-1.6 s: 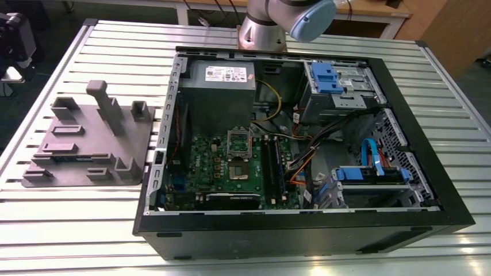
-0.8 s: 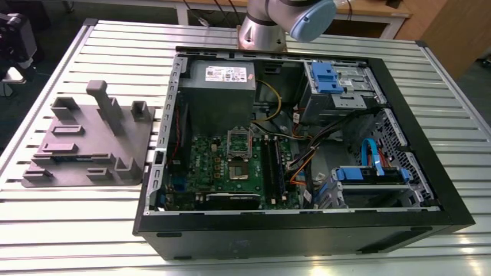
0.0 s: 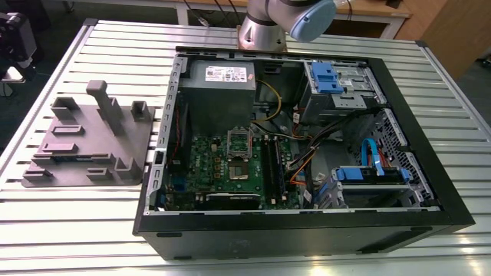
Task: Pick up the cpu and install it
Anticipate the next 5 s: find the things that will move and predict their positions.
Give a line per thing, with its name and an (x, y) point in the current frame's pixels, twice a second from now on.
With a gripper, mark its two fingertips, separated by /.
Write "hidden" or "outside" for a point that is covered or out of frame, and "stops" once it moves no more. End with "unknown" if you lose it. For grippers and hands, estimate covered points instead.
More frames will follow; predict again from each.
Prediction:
silver square CPU: (11, 75) (11, 75) (11, 74) (11, 73) (11, 73) (9, 71) (8, 69) stops
gripper: (32, 82)/(7, 82) (32, 82)/(8, 82) (32, 82)/(8, 82) (32, 82)/(8, 82) (31, 80)/(6, 80) (29, 78)/(4, 78) (27, 76)/(2, 76) (27, 75)/(1, 75) stops

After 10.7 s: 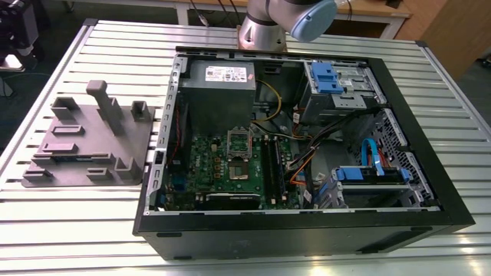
gripper: (31, 71)/(5, 70) (32, 71)/(6, 70) (33, 71)/(7, 70) (34, 71)/(8, 70) (35, 71)/(9, 70) (36, 71)/(10, 70) (38, 71)/(11, 70) stops

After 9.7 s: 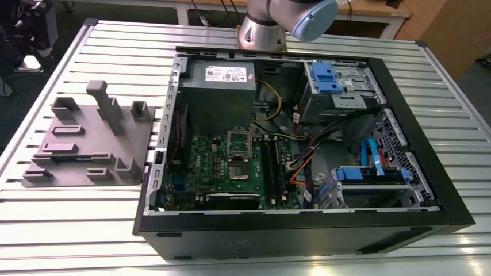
silver square CPU: (30, 64) (32, 64) (34, 64) (35, 64) (36, 64) (37, 64) (38, 64) stops
gripper: (49, 72)/(23, 71) (53, 72)/(27, 71) (54, 72)/(28, 71) (54, 72)/(28, 71) (55, 72)/(29, 71) (56, 72)/(30, 71) (57, 72)/(31, 71) (57, 72)/(31, 71) (60, 72)/(34, 71) stops

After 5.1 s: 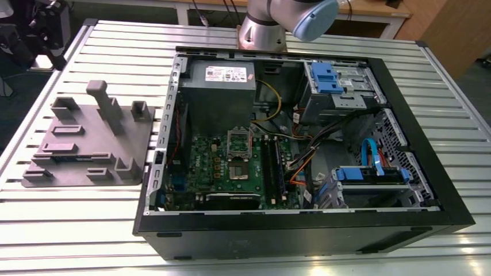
silver square CPU: (41, 63) (41, 62) (41, 62) (41, 62) (43, 62) (45, 62) (49, 62) (55, 62) (57, 63) stops
gripper: (61, 71)/(35, 70) (60, 70)/(34, 69) (60, 70)/(34, 69) (60, 70)/(34, 69) (61, 70)/(35, 69) (65, 70)/(39, 69) (66, 70)/(40, 69) (73, 70)/(47, 69) (76, 70)/(50, 69) stops

